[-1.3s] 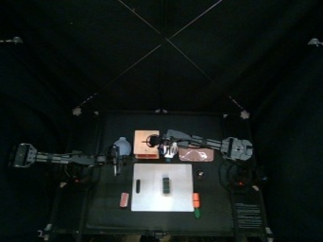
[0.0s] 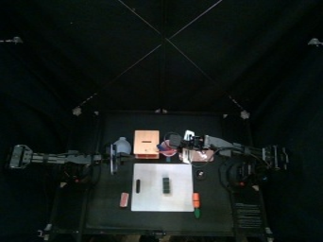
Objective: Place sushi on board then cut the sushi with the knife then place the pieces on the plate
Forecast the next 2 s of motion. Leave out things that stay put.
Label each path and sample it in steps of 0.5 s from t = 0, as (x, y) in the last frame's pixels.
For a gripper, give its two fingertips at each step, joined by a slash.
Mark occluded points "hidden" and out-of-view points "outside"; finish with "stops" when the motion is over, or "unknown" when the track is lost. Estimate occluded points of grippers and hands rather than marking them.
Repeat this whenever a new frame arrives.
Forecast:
red plastic knife: (167, 151) (165, 158) (164, 165) (162, 169) (162, 171)
robot's left gripper: (133, 155)/(134, 160) (135, 153)/(135, 165) (145, 160)/(145, 172) (152, 163)/(152, 175) (155, 164)/(155, 175)
robot's right gripper: (177, 149)/(177, 148) (176, 164)/(176, 163) (175, 167)/(175, 166) (175, 171)/(175, 170) (174, 172)/(174, 171)

